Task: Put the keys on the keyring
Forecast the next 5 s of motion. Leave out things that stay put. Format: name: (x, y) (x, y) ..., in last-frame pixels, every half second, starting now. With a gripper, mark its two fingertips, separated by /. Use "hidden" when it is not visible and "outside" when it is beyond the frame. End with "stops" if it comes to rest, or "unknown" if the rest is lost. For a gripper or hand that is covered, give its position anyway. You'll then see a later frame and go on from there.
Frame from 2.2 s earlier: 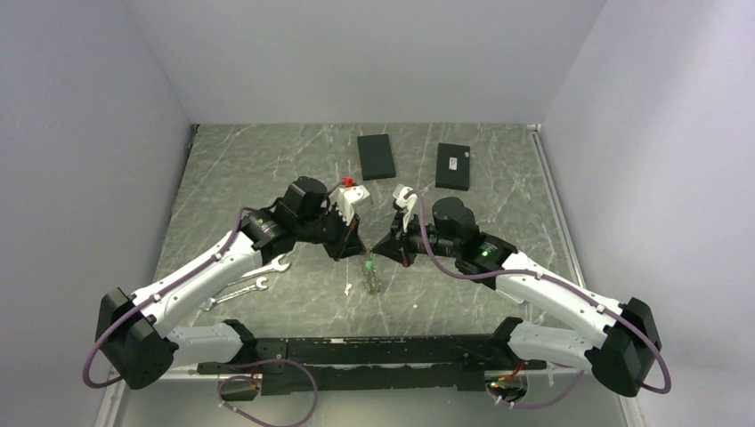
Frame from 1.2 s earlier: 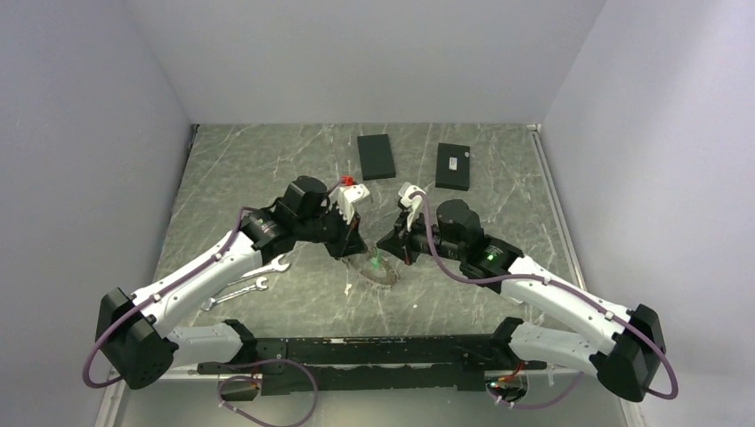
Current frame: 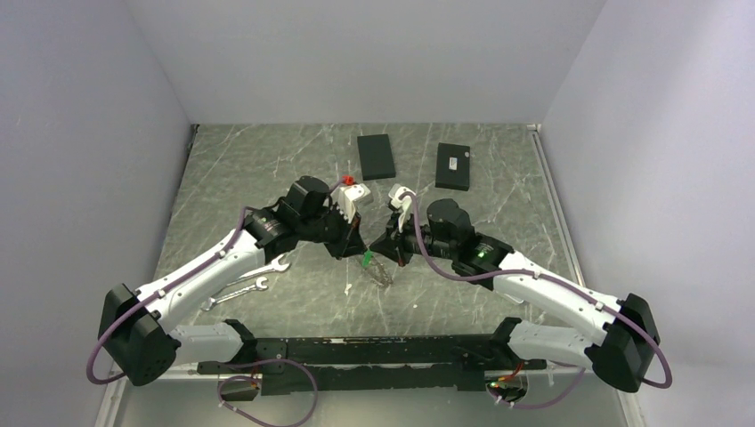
metal disc with keyrings: (374, 268) (368, 265) (364, 260) (363, 257) (355, 256) (358, 266) (368, 280) (369, 296) (350, 310) stops
key with green tag: (367, 257) (369, 259) (372, 261) (374, 259) (372, 259) (370, 266) (370, 276) (356, 302) (321, 353) stops
key with black tag: hidden hidden (335, 267) (333, 261) (324, 260) hidden hidden hidden (336, 284) stops
robot's left gripper: (367, 251)/(367, 251) (365, 249)/(365, 249) (365, 251)/(365, 251) (367, 250)/(367, 250) (367, 248)/(367, 248) (366, 250)/(366, 250) (365, 255)/(365, 255) (367, 257)/(367, 257) (357, 248)/(358, 248) (292, 244)/(321, 247) (308, 273)/(324, 274)
robot's right gripper: (370, 247)/(370, 247) (369, 245)/(369, 245) (370, 247)/(370, 247) (374, 244)/(374, 244) (375, 243)/(375, 243) (376, 243)/(380, 238) (374, 258)/(381, 241) (371, 268)/(374, 251) (369, 268)/(374, 253) (349, 297)/(356, 281) (368, 294)/(381, 284)

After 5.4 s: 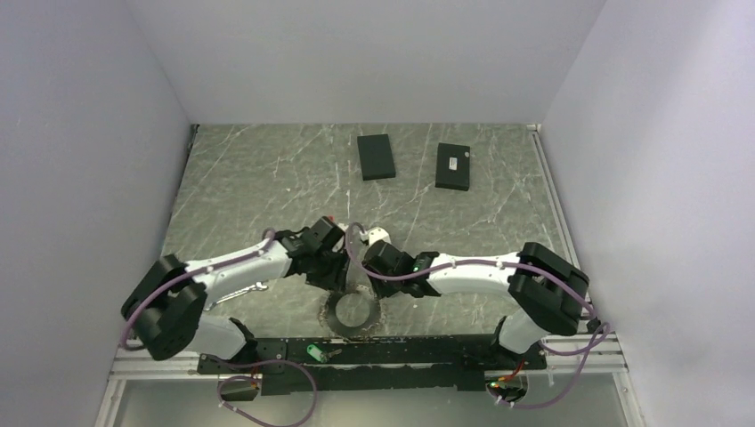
metal disc with keyrings: (352, 310) (367, 286) (366, 253) stops
robot's left gripper: (328, 287)/(343, 290) (340, 282)/(340, 282) (334, 253)/(343, 252) (285, 216)/(321, 214) (230, 231)/(270, 227) (215, 233)/(256, 227) (211, 234)/(252, 228) (210, 236)/(251, 229) (210, 237)/(251, 231) (231, 232)/(270, 232) (316, 250)/(337, 256)
robot's right gripper: (374, 288)/(382, 284) (385, 260)/(385, 260) (375, 231)/(390, 224) (341, 309)/(354, 293) (316, 335)/(330, 323) (315, 350)/(328, 342) (319, 357)/(328, 353) (326, 358)/(327, 357) (335, 347)/(335, 347) (364, 304)/(364, 304) (413, 271)/(413, 271)

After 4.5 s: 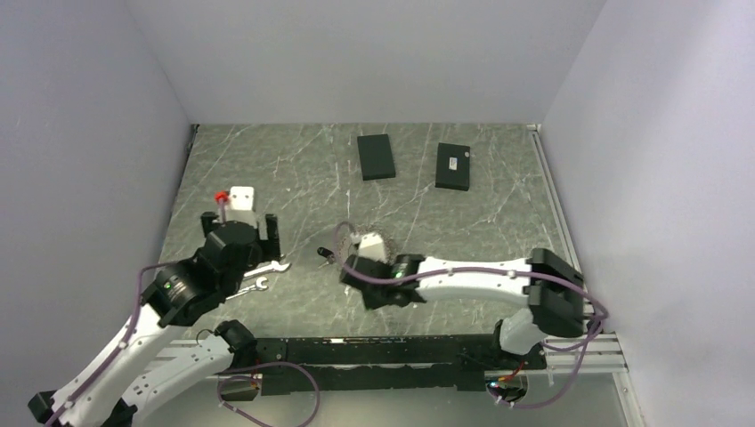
robot's left gripper: (238, 232)/(276, 233) (320, 250)/(340, 256) (349, 257)/(360, 257) (354, 262)/(362, 262) (356, 268)/(368, 268) (360, 270)/(372, 270) (356, 272)/(368, 273) (358, 279)/(367, 280) (363, 279)/(371, 280) (360, 276)/(369, 277) (359, 274)/(366, 275)
robot's right gripper: (370, 298)/(370, 298) (415, 269)/(415, 269) (422, 257)/(422, 257) (419, 257)/(419, 257) (418, 259)/(418, 259) (420, 261)/(420, 261) stops

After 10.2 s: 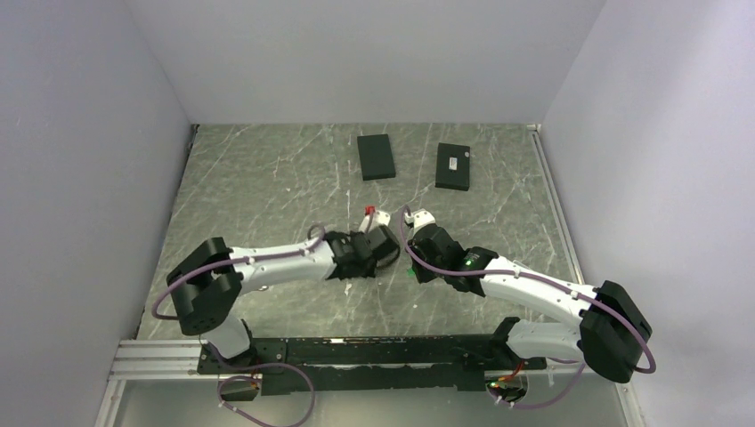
robot's left gripper: (364, 265)/(364, 265) (365, 285)/(365, 285) (358, 279)/(369, 285) (352, 285)/(367, 289) (366, 279)/(376, 278) (358, 281)/(366, 280) (361, 280)/(369, 280) (360, 279)/(371, 278) (359, 275)/(370, 274) (360, 274)/(367, 274) (360, 278)/(364, 278)

